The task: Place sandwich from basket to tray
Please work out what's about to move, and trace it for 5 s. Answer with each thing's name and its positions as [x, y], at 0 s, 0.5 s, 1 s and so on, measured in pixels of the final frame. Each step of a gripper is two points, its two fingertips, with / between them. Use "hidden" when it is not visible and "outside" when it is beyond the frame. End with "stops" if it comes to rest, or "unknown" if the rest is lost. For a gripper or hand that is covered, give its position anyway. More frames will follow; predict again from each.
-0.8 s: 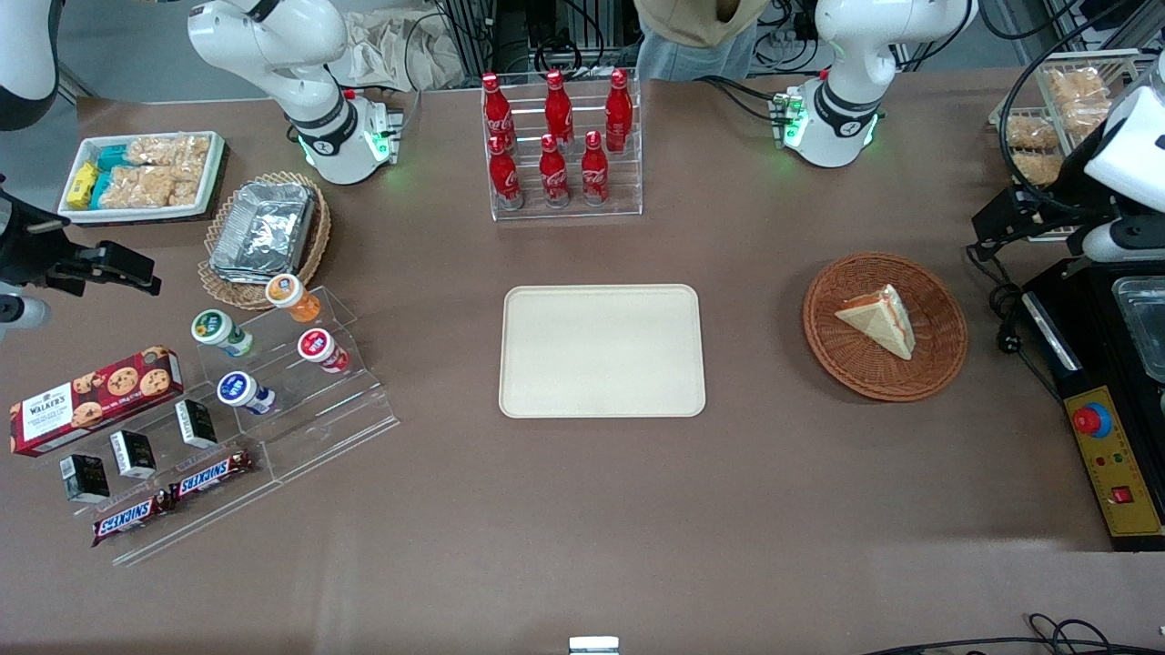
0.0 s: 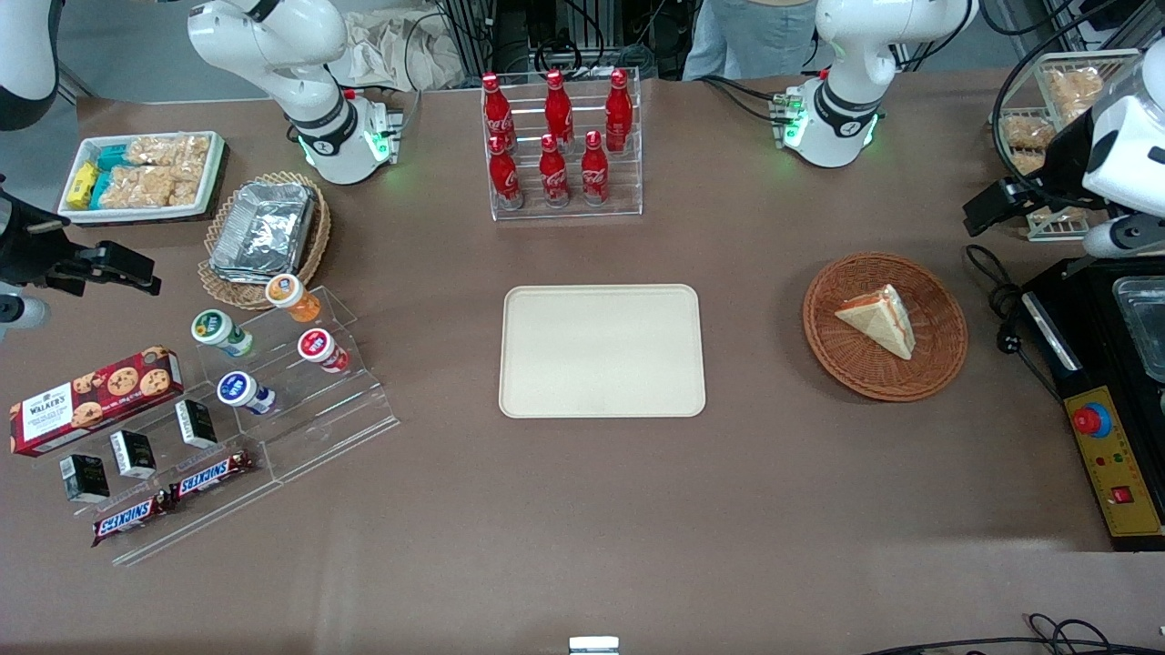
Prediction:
triangular sandwich: [879, 320] [879, 320] [879, 320] [879, 320] [879, 320] [879, 320] [879, 320] [885, 318] [900, 312] [915, 306] [864, 303]
gripper: [971, 231]/[1043, 209] [1005, 203]/[1057, 166] [974, 209]/[1010, 168] [928, 257]/[958, 219] [889, 305]/[915, 268] [861, 319]/[887, 284] [861, 323]/[887, 288] [858, 326]/[883, 293] [864, 321]/[875, 307] [892, 305]/[901, 296] [859, 286]/[872, 279]

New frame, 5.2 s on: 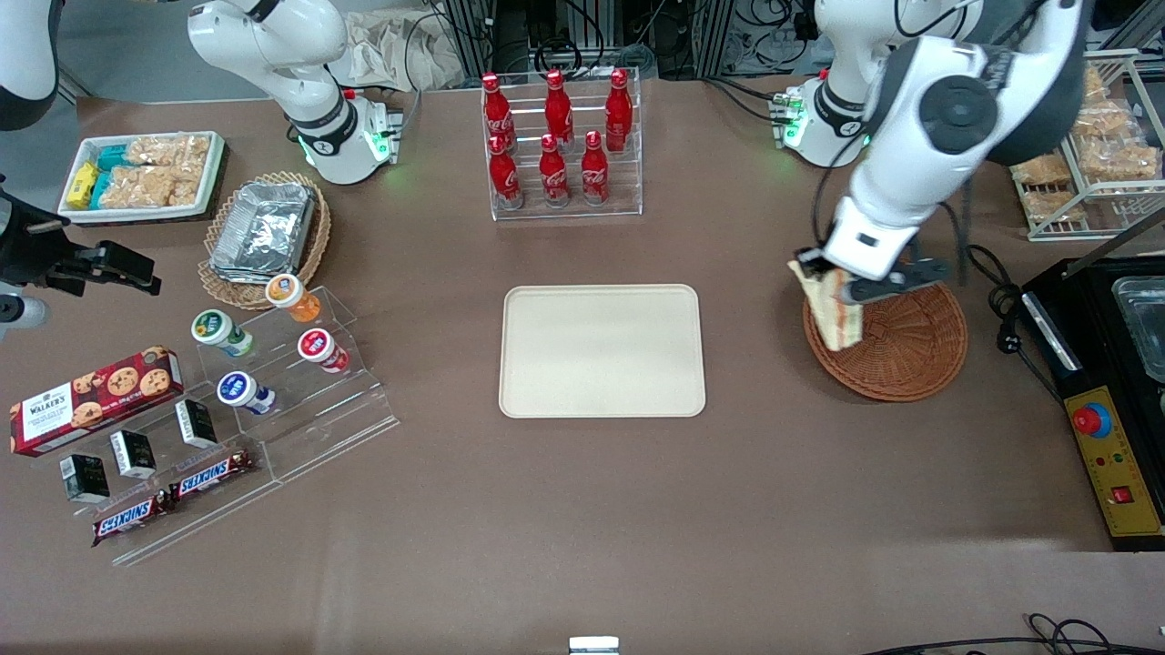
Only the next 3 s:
triangular sandwich: [830, 302] [714, 304] [700, 314] [687, 323] [679, 329] stops
gripper: [816, 277]/[831, 273] [707, 270]/[722, 270] [677, 301]/[689, 302] [672, 309]/[689, 311] [659, 310]/[706, 312] [711, 335]/[772, 327] [859, 348]/[926, 337]

